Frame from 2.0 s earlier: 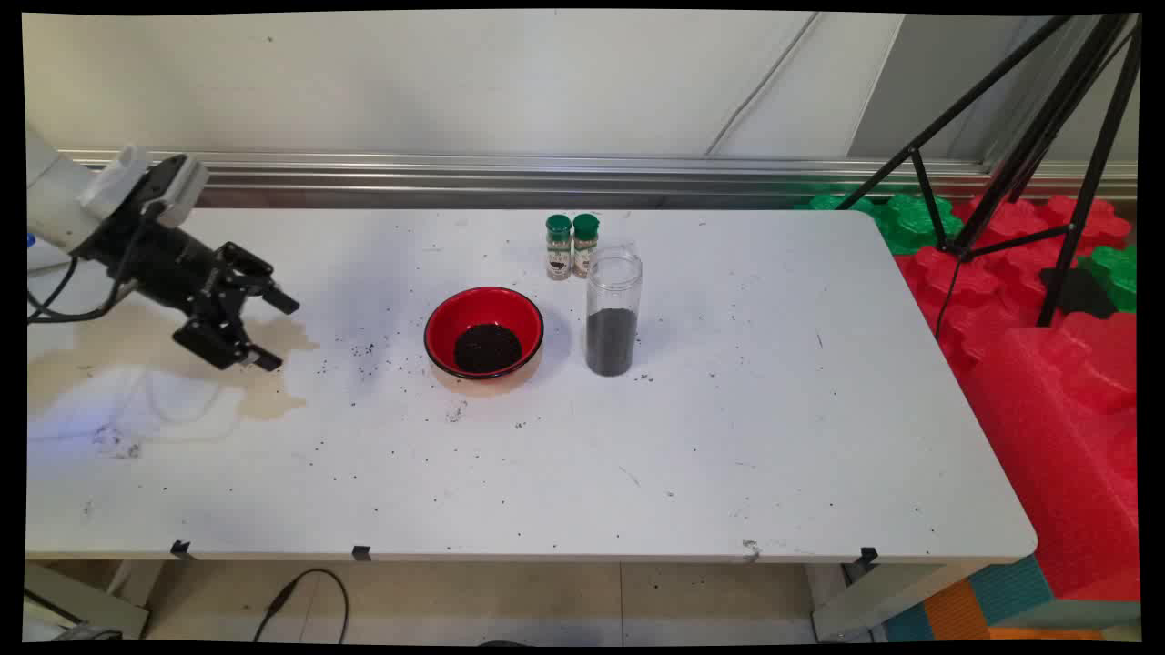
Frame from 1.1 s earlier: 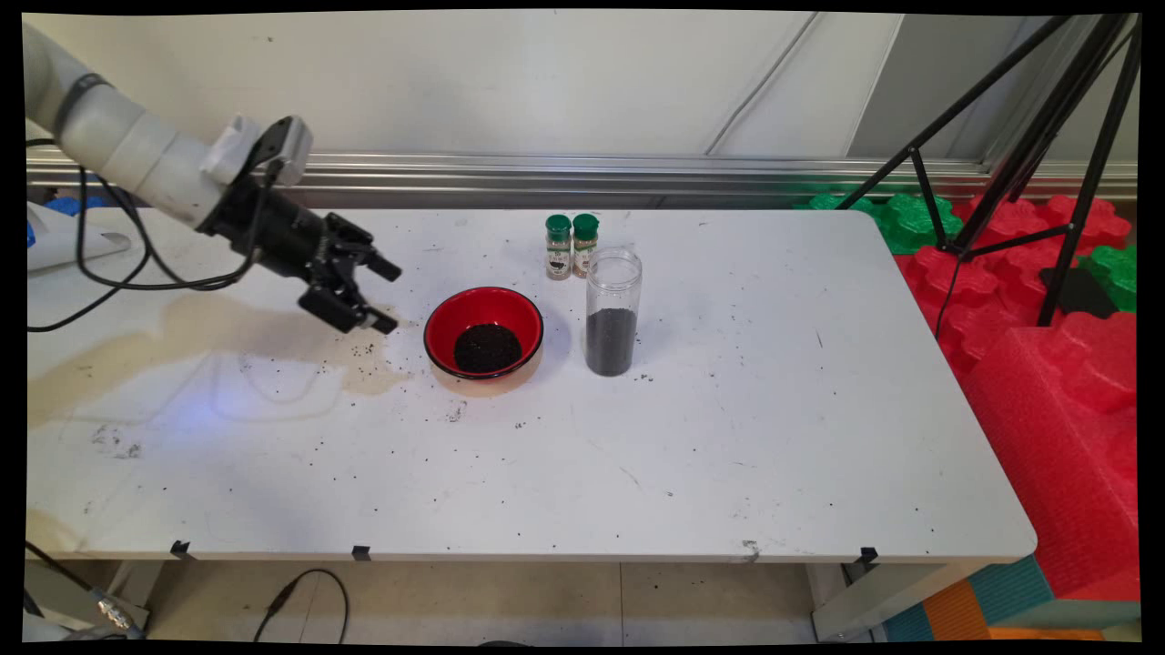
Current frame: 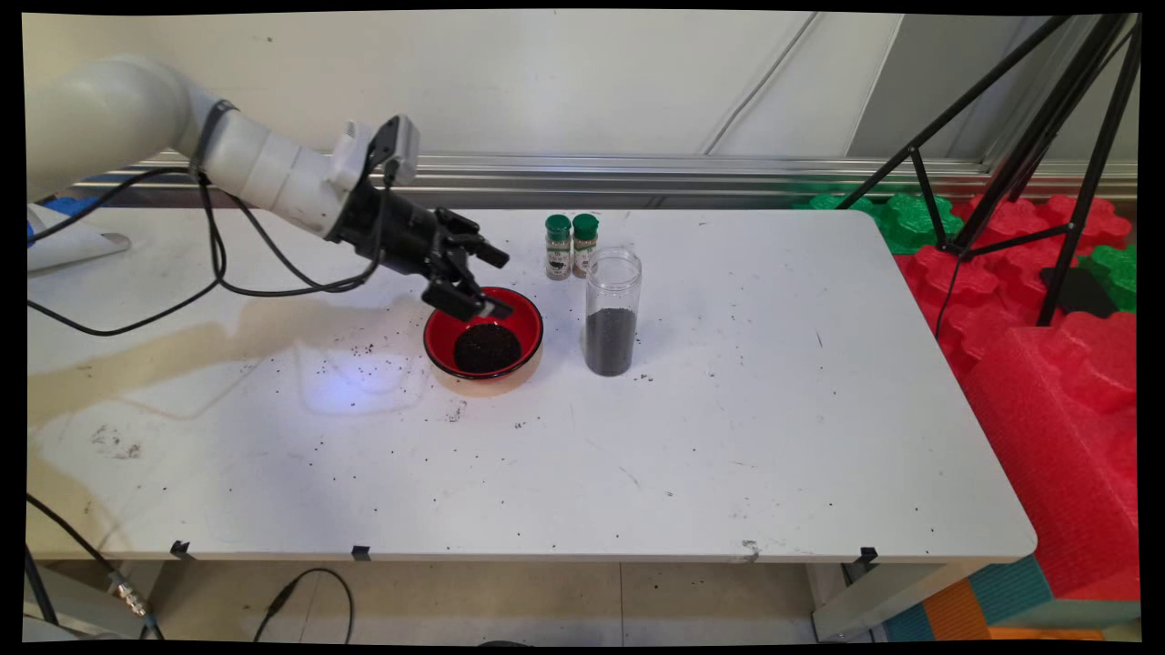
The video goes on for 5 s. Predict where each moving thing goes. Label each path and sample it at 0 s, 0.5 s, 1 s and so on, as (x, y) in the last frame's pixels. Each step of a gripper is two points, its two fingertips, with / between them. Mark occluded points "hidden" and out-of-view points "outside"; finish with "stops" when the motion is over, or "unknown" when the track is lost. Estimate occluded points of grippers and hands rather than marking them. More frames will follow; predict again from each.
clear jar of black seeds: (613, 313) (613, 313) (613, 313) (613, 313) (613, 313) (614, 313) (614, 312) (615, 311) (617, 305) (617, 282) (609, 252)
black two-finger gripper: (508, 311)/(506, 260) (544, 318)/(539, 267) (566, 327)/(560, 275) (587, 337)/(580, 282) (604, 338)/(595, 285) (615, 336)/(607, 287) (625, 332)/(618, 289) (634, 329)/(628, 290) (639, 323)/(633, 287) (641, 298)/(633, 267) (633, 266)/(625, 239)

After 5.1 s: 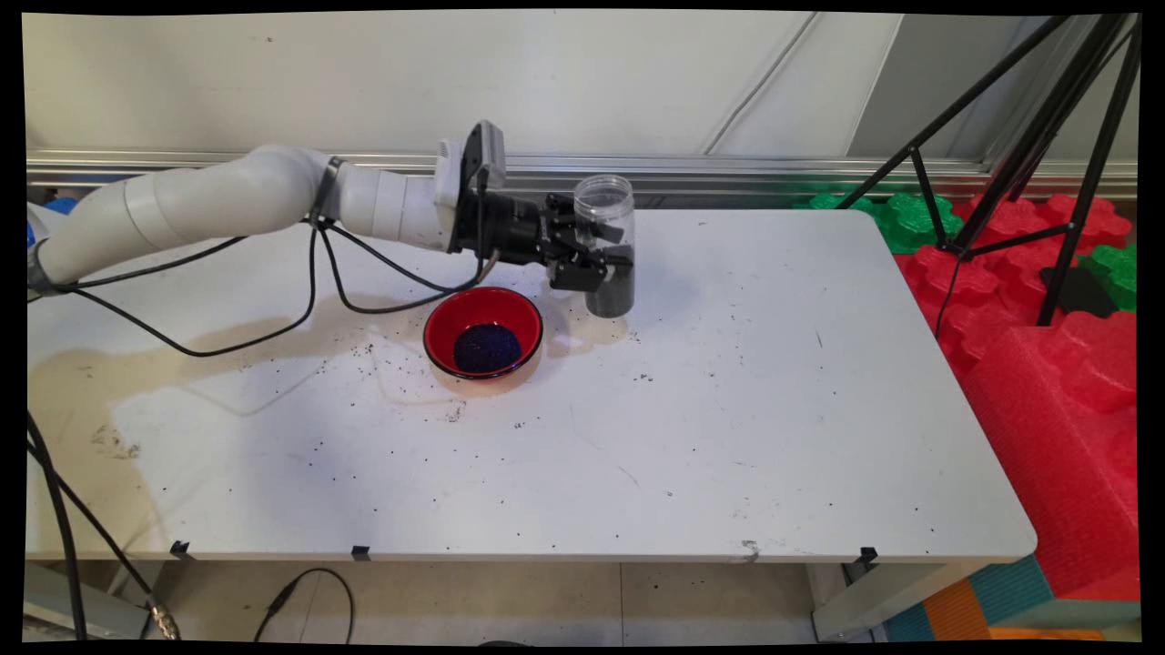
clear jar of black seeds: (608, 247) (590, 226) (559, 206) (525, 200) (490, 200) (460, 203) (452, 207) (450, 209) stops
black two-finger gripper: (632, 262)/(624, 235) (615, 237)/(608, 213) (586, 217)/(579, 191) (552, 210)/(545, 186) (516, 211)/(509, 185) (483, 216)/(478, 188) (474, 223)/(470, 189) (472, 227)/(468, 187) (466, 232)/(466, 187) stops

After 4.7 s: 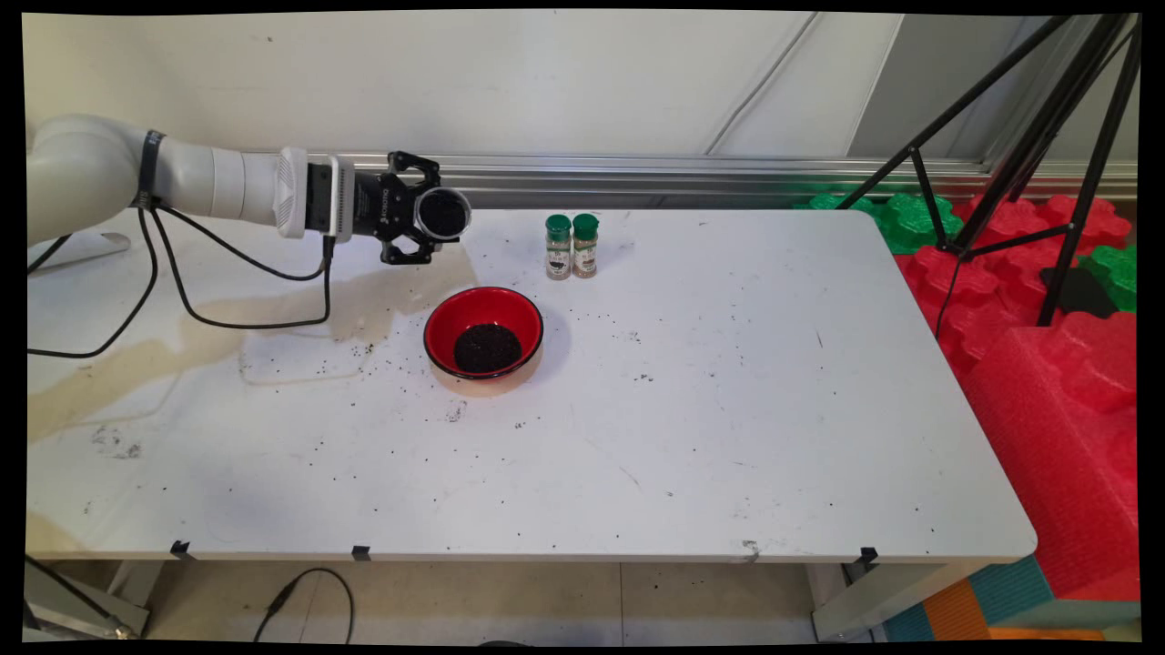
clear jar of black seeds: (442, 211) (443, 217) (444, 224) (446, 227) (450, 229) (457, 229) (465, 229) stops
black two-finger gripper: (461, 238)/(464, 189) (462, 240)/(466, 196) (464, 242)/(468, 204) (466, 242)/(472, 209) (471, 241)/(478, 213) (479, 240)/(486, 215) (486, 236)/(492, 219) (492, 234)/(497, 220) stops

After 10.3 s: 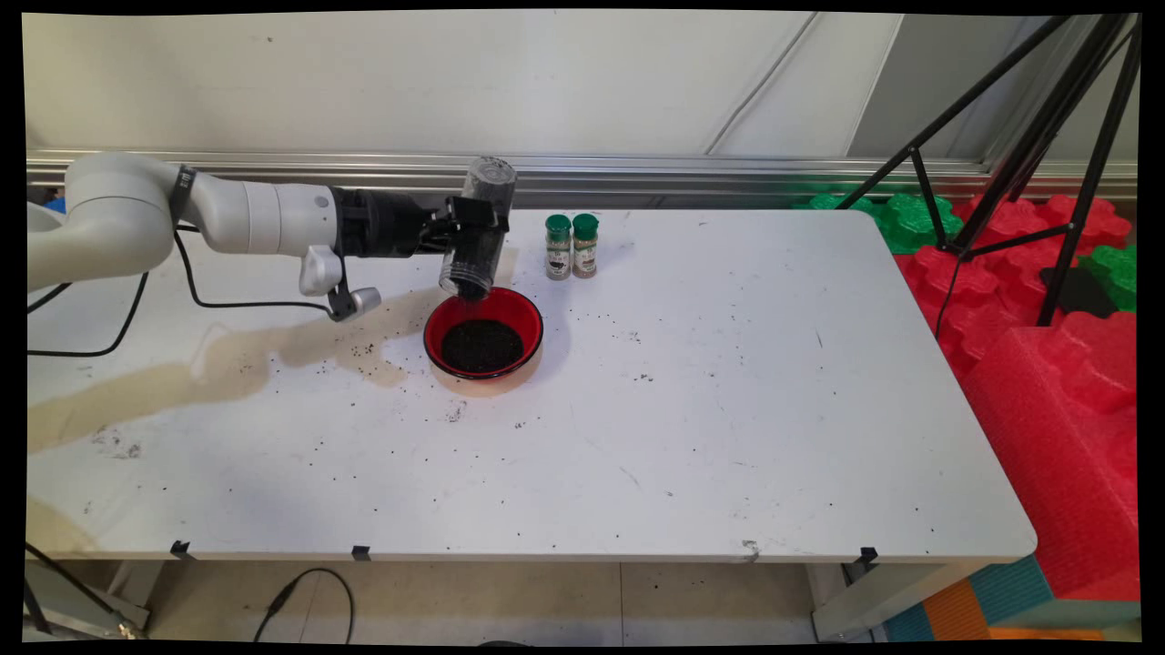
clear jar of black seeds: (479, 227) (479, 233) (477, 236) (475, 240) (474, 236) (473, 228) (474, 220) (478, 211) (487, 200) (503, 198) (531, 211)
black two-finger gripper: (501, 229)/(508, 227) (501, 238)/(508, 231) (499, 247)/(505, 229) (497, 256)/(503, 226) (496, 259)/(500, 218) (495, 256)/(497, 207) (497, 245)/(494, 200) (501, 233)/(495, 195) (511, 219)/(503, 186) (530, 212)/(521, 184) (559, 224)/(551, 198)

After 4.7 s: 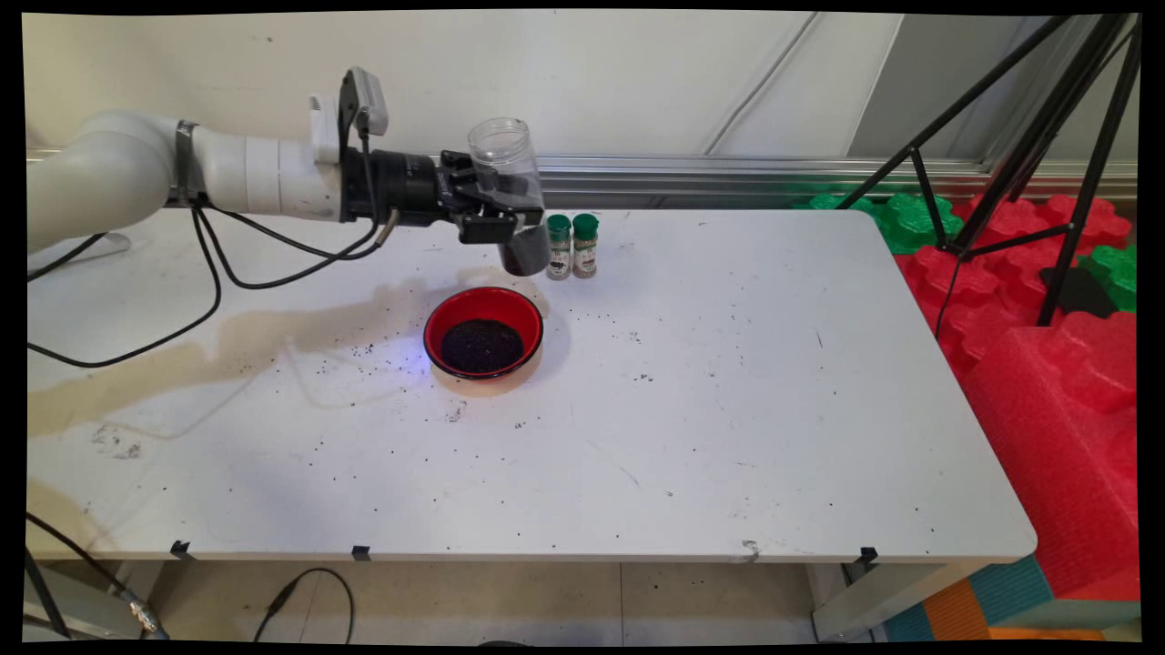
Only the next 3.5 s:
clear jar of black seeds: (512, 198) (547, 221) (578, 245) (596, 266) (605, 278) (607, 285) (607, 292) (605, 296)
black two-finger gripper: (541, 211)/(531, 186) (575, 236)/(567, 209) (606, 261)/(598, 231) (622, 283)/(615, 252) (630, 296)/(621, 265) (631, 304)/(622, 273) (631, 311)/(622, 279) (630, 316)/(621, 284)

